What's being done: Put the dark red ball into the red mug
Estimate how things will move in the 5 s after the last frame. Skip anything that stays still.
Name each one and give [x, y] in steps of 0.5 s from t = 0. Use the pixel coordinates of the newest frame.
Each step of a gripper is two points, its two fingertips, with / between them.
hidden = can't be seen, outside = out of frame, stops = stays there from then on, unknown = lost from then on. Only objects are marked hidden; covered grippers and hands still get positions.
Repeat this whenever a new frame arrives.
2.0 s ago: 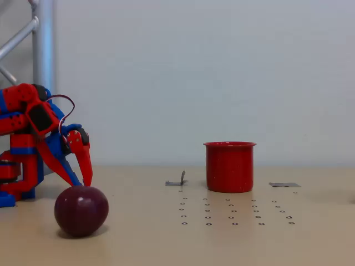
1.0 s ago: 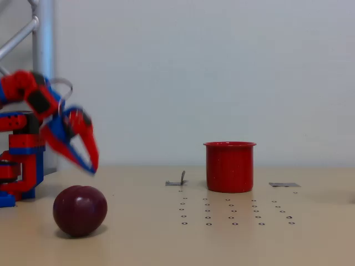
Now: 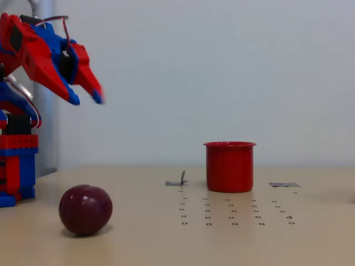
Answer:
dark red ball: [85, 210] [85, 210] [84, 210] [85, 210] [84, 210] [84, 210] [84, 210] [82, 211] [98, 187] [126, 148] [155, 109]
gripper: [84, 107]/[103, 105] [49, 137]/[115, 142] [40, 175]/[111, 177] [55, 201]/[121, 196] [55, 224]/[115, 215] [58, 225]/[117, 215] [60, 226]/[116, 217] [61, 228]/[112, 219] [61, 229]/[109, 220] [77, 214]/[124, 204] [145, 125]/[181, 114]

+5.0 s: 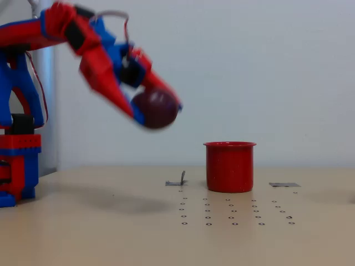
dark red ball: [155, 109] [168, 68] [185, 90] [203, 103] [220, 118] [225, 120] hidden hidden hidden hidden hidden
gripper: [145, 125]/[181, 114] [165, 81]/[188, 70] [188, 102]/[198, 93] [211, 114]/[216, 104] [227, 128]/[231, 118] [231, 129]/[236, 118] [239, 118]/[241, 114] [199, 101]/[200, 100] [155, 81]/[155, 81] [102, 125]/[102, 125] [93, 160]/[93, 160]

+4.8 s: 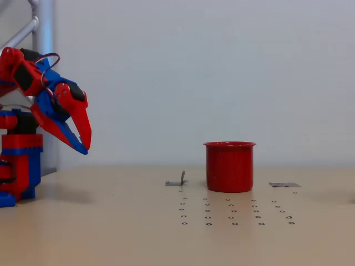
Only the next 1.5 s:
gripper: [89, 152]/[89, 152] [95, 174]/[95, 174] [86, 197]/[86, 197] [86, 197]/[86, 197]

